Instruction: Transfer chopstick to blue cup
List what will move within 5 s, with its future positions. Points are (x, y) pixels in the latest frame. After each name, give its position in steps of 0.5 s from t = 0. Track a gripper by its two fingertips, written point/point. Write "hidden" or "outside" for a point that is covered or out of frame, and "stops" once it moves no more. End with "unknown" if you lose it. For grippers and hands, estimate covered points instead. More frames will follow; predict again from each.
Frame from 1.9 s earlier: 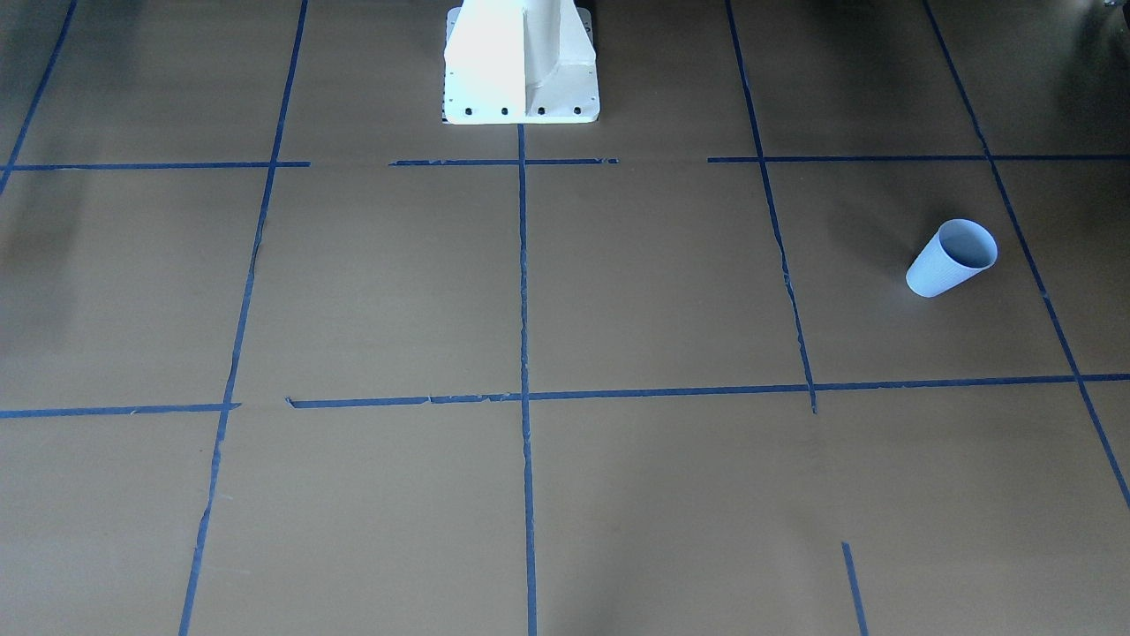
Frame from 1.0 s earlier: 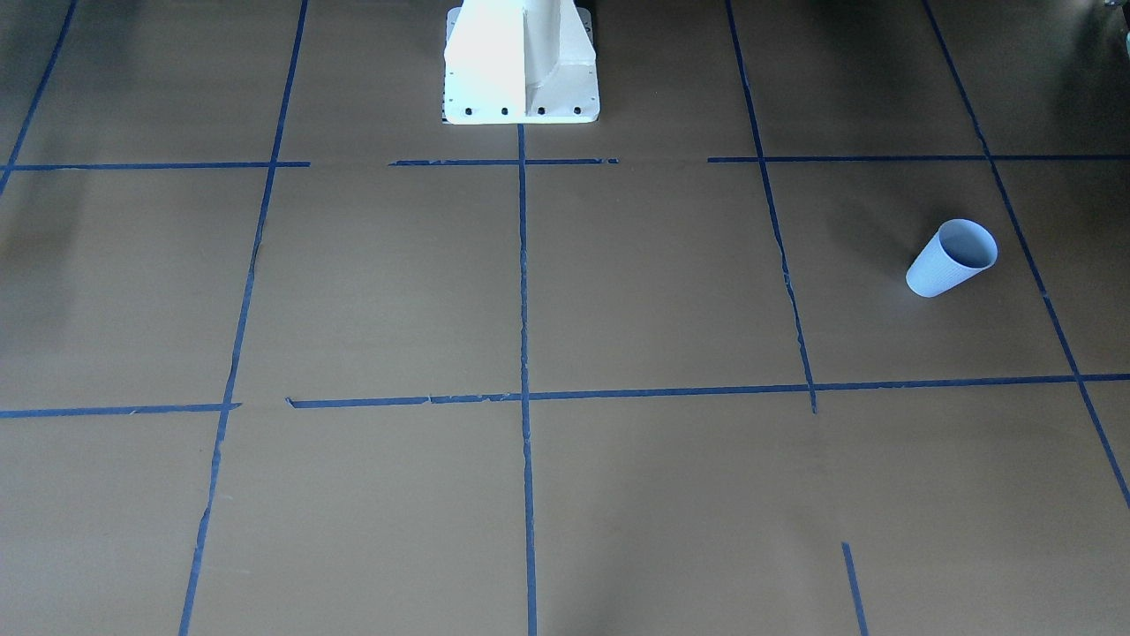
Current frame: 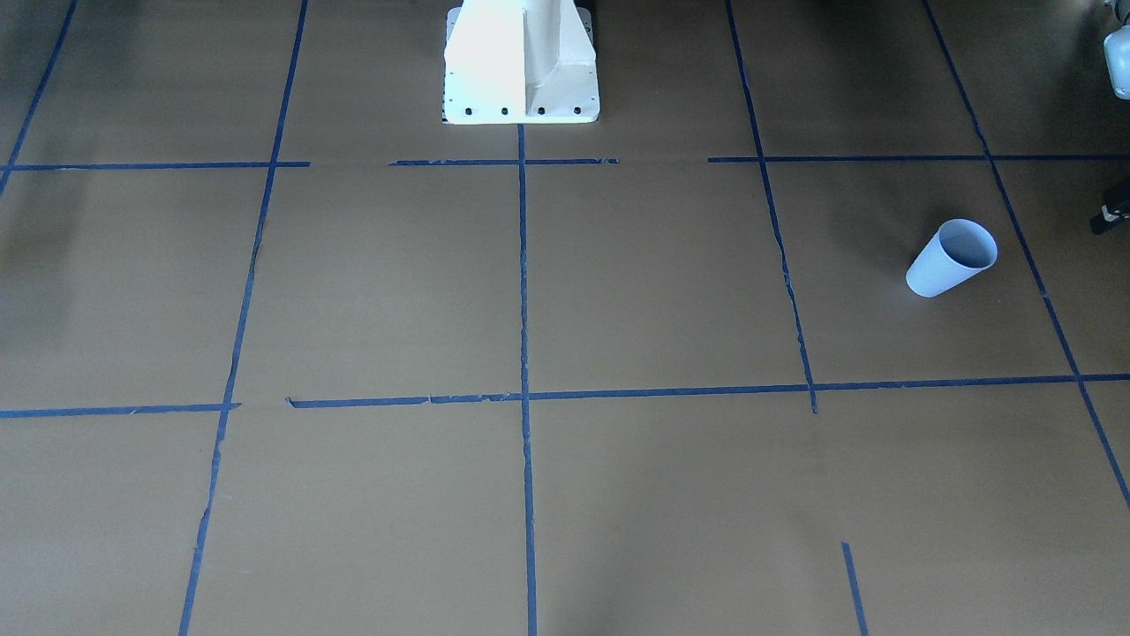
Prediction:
blue cup: (952, 258) (952, 258) (952, 258) (952, 258) (832, 249) (633, 226) (557, 228) (532, 240) (519, 245) stops
robot's left gripper: outside/(1095, 229) (1075, 252)/(1014, 244) (1018, 257)/(963, 248) (983, 259)/(961, 255) (873, 251)/(870, 251) (635, 222)/(632, 222) (561, 228)/(559, 229) (554, 238)/(551, 239) (550, 241)/(532, 242) (568, 240)/(511, 242) (577, 244)/(514, 246)

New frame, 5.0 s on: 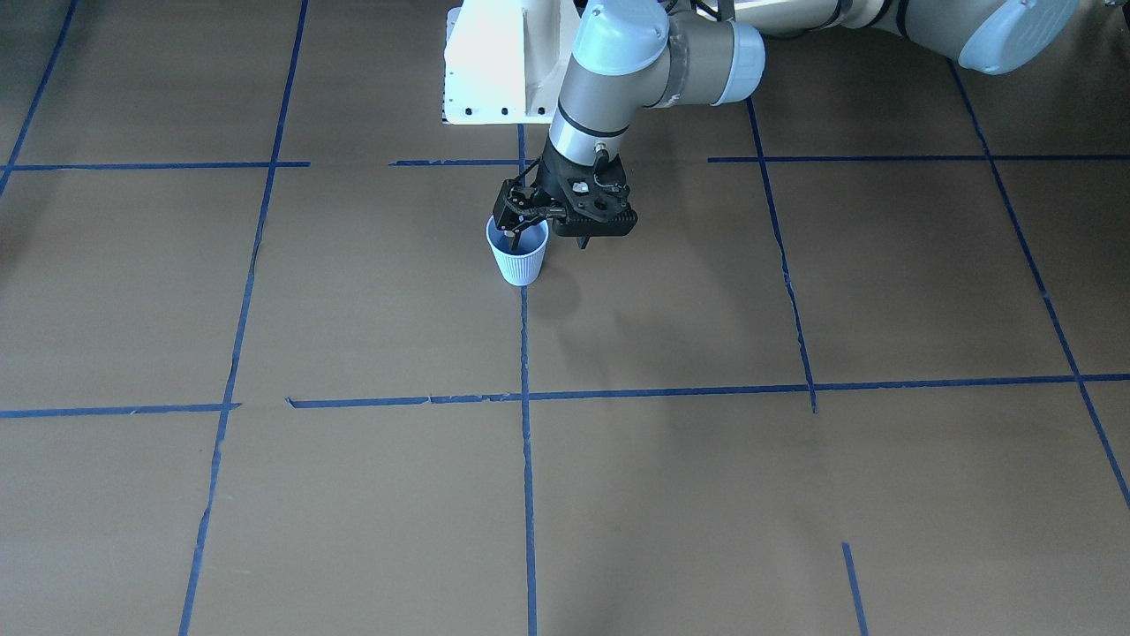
robot's left gripper: (577, 244)/(514, 246) (603, 246)/(539, 247) (614, 247)/(552, 249) (621, 247)/(560, 247) (621, 245)/(561, 245) (622, 244)/(561, 243) (618, 241)/(558, 241) (617, 239)/(557, 239) (617, 242)/(558, 242) (637, 256)/(577, 254) (697, 297)/(635, 296)

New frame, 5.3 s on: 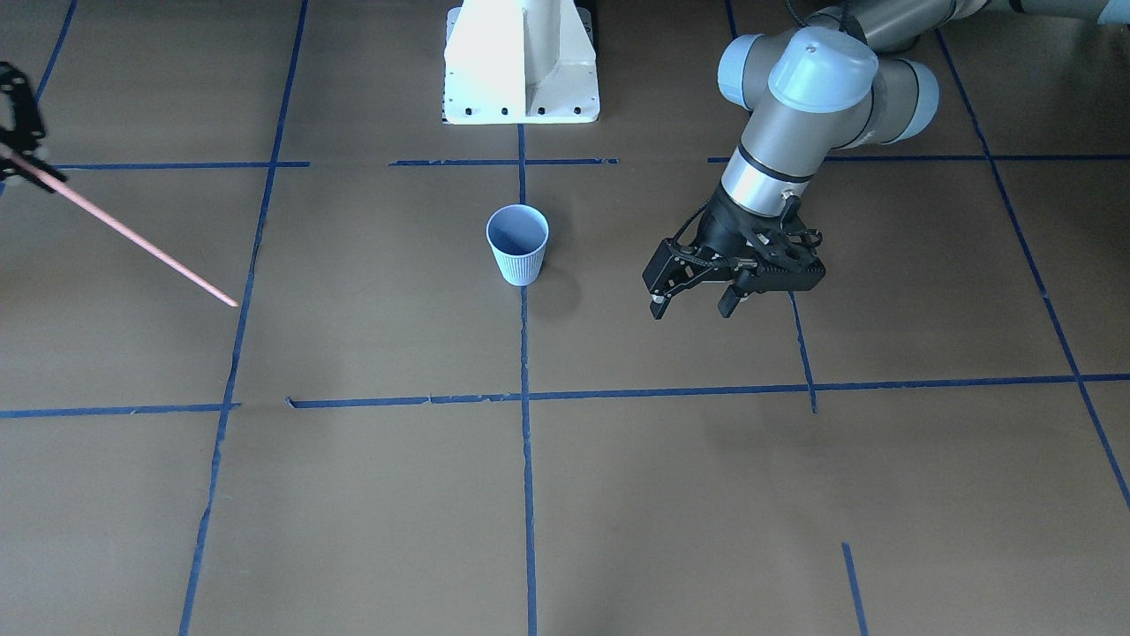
pink chopstick: (120, 228) (253, 205) (386, 183) (466, 178) (485, 189) (487, 197) (489, 205) stops
robot's left gripper: (718, 313)/(655, 314) (776, 335)/(711, 334) (806, 336)/(742, 334) (808, 337)/(744, 335) (808, 337)/(744, 336) (805, 336)/(741, 334) (824, 336)/(759, 334) (962, 339)/(891, 329) outside/(1102, 292) outside outside
robot's right gripper: (55, 179)/(49, 185) (272, 142)/(266, 148) (390, 121)/(385, 126) (423, 119)/(418, 124) (454, 139)/(450, 143) (471, 138)/(440, 166) (431, 144)/(373, 188) (187, 205)/(99, 228) outside outside outside

